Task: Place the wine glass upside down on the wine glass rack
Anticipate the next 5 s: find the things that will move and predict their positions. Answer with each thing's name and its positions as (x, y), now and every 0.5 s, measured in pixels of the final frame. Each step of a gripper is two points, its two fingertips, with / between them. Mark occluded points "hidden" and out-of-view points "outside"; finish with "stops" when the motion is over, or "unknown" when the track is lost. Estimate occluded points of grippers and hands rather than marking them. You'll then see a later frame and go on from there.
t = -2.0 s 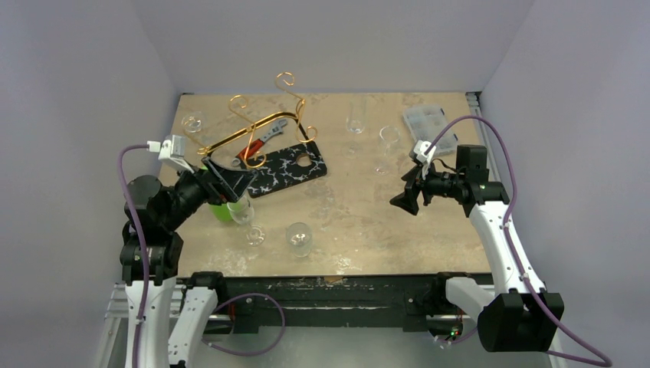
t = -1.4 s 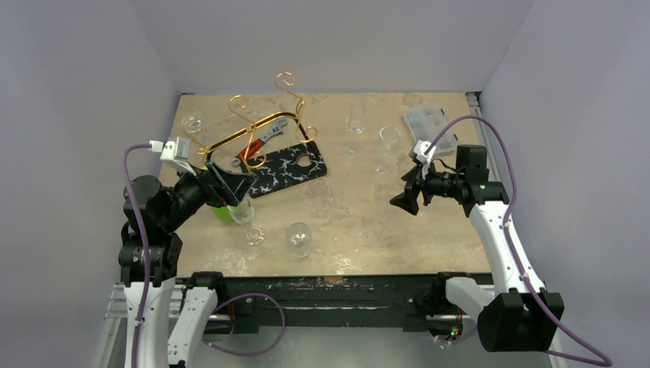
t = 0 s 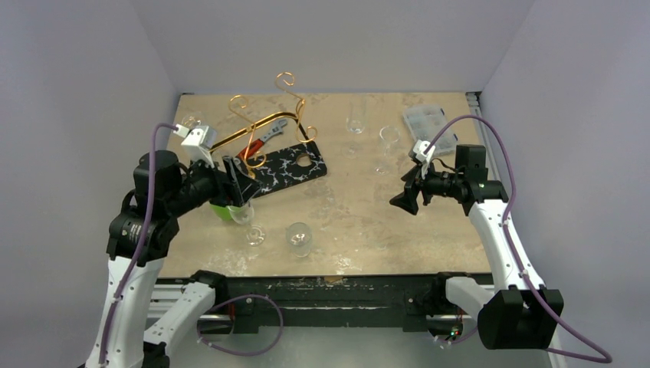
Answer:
clear wine glass: (245, 217) (245, 217) (245, 217) (245, 217) (245, 215) (249, 210) (261, 198) (273, 188) (287, 183) (301, 182) (314, 180)
robot's left gripper: (244, 180)/(262, 183) (246, 196)/(255, 198) (246, 200)/(252, 201) (248, 204)/(251, 205) (251, 206)/(251, 206) (256, 201)/(256, 201) (264, 192)/(264, 192) (276, 185)/(276, 185) (292, 179)/(292, 179) (306, 177)/(306, 177) (316, 174)/(316, 174)
robot's right gripper: (390, 200)/(400, 181) (390, 200)/(400, 181) (390, 200)/(400, 181) (390, 200)/(400, 181) (390, 200)/(400, 181) (390, 201)/(400, 181) (389, 202)/(398, 183) (383, 205)/(389, 188) (377, 206)/(382, 193) (373, 201)/(379, 192) (364, 200)/(371, 194)

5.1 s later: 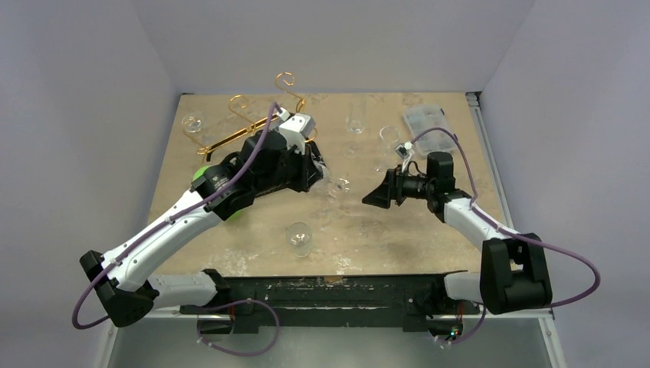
clear wine glass: (318, 180) (340, 182) (342, 185) (341, 190) (338, 202) (337, 206) (343, 208) (355, 211) (365, 212) (370, 209) (370, 209)
robot's left gripper: (322, 174)/(322, 174) (340, 179)/(340, 179) (343, 182)/(343, 182) (333, 189)/(338, 192) (314, 186)/(329, 195) (281, 185)/(302, 196) (271, 185)/(298, 197) stops
robot's right gripper: (363, 200)/(370, 195) (362, 197)/(368, 195) (365, 195)/(365, 195) (366, 196)/(366, 196) (370, 195)/(370, 195) (374, 194)/(374, 194) (382, 188)/(382, 188) (391, 182)/(391, 182) (397, 178)/(398, 178) (398, 164)/(398, 164) (389, 171)/(389, 171)

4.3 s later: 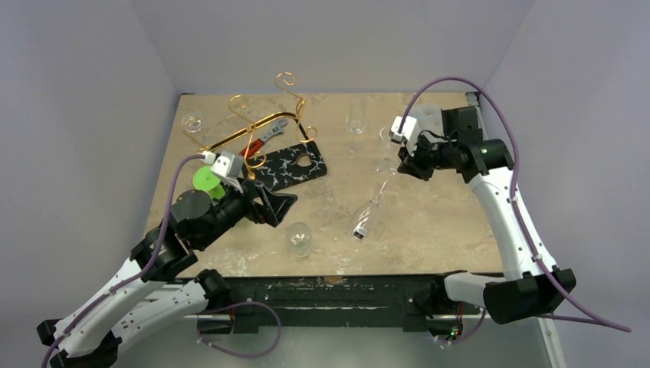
clear wine glass: (371, 209) (370, 209) (369, 209) (369, 209) (367, 207) (364, 204) (358, 191) (349, 190) (345, 189) (346, 187) (340, 190)
robot's left gripper: (271, 184)/(296, 195) (272, 184)/(296, 195) (282, 185)/(303, 196) (291, 185)/(309, 193) (297, 184)/(312, 188) (301, 180)/(313, 181) (319, 177)/(329, 174) (337, 176)/(341, 170) (340, 176)/(341, 174) (341, 177)/(341, 177) (332, 182)/(332, 182)
robot's right gripper: (398, 168)/(398, 168) (393, 165)/(393, 164) (383, 172)/(383, 172) (380, 168)/(380, 168) (376, 171)/(376, 170) (370, 174)/(370, 173) (365, 174)/(365, 174) (354, 180)/(354, 180) (352, 180)/(352, 180) (353, 184)/(353, 183) (359, 198)/(357, 183)

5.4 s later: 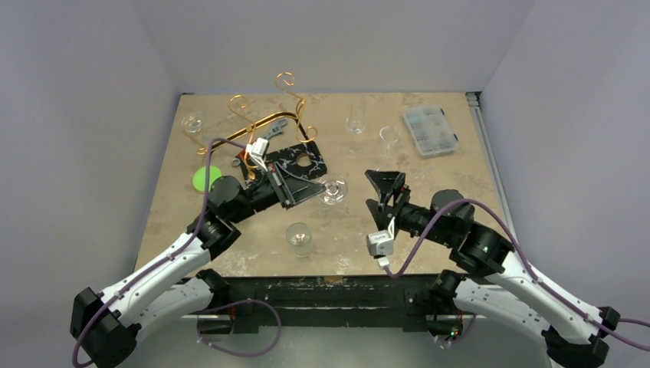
clear wine glass: (333, 194) (327, 198) (325, 197) (323, 199) (320, 200) (316, 198) (313, 194) (309, 191) (306, 187) (300, 182) (295, 178)
robot's left gripper: (324, 186)/(324, 186) (319, 190)/(319, 190) (317, 191)/(317, 191) (316, 192)/(316, 192) (310, 191)/(310, 191) (308, 191)/(308, 191) (303, 187)/(303, 187) (301, 184)/(301, 184) (296, 179)/(296, 179) (291, 174)/(291, 174) (285, 170)/(285, 170)
robot's right gripper: (364, 200)/(364, 174) (378, 178)/(391, 147) (378, 191)/(394, 167) (380, 197)/(395, 176) (379, 201)/(391, 181) (384, 200)/(396, 179) stops

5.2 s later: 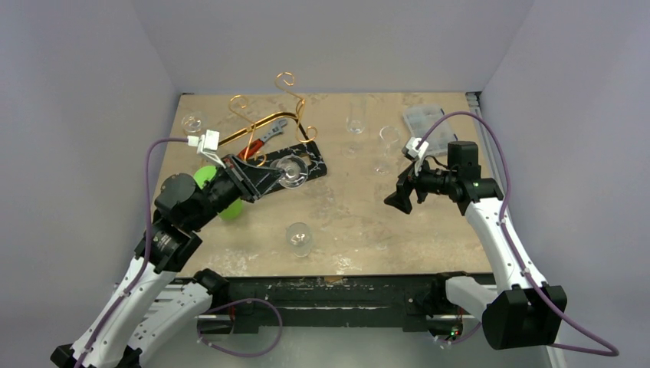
clear wine glass: (292, 176) (290, 175) (287, 174) (287, 173) (288, 173) (288, 172) (290, 170) (290, 168) (288, 165) (286, 162) (272, 158)
robot's left gripper: (283, 170)/(283, 170) (282, 169)/(282, 169) (278, 168)/(278, 168) (278, 167)/(278, 167) (279, 167)/(279, 167) (279, 166)/(279, 166) (280, 164)/(280, 164) (281, 163)/(281, 163) (283, 161)/(283, 161) (279, 152)/(279, 152) (267, 142)/(267, 142)

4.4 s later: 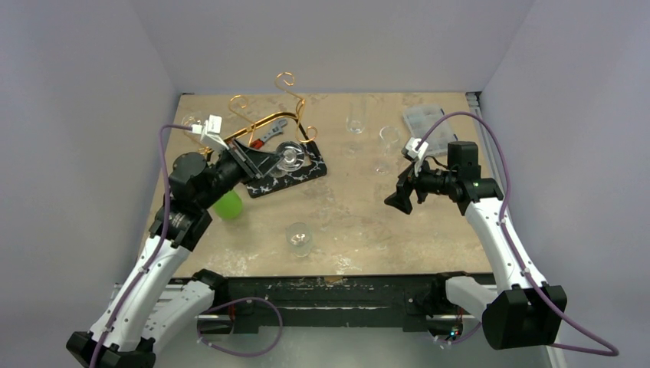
clear wine glass: (287, 163) (274, 159) (262, 157) (260, 163) (259, 164) (259, 164) (257, 167) (255, 169) stops
robot's left gripper: (281, 154)/(281, 154) (268, 143)/(268, 143) (255, 140)/(255, 140) (248, 144)/(248, 144) (246, 145)/(246, 145) (244, 145)/(244, 145) (244, 147)/(244, 147) (239, 153)/(239, 153) stops

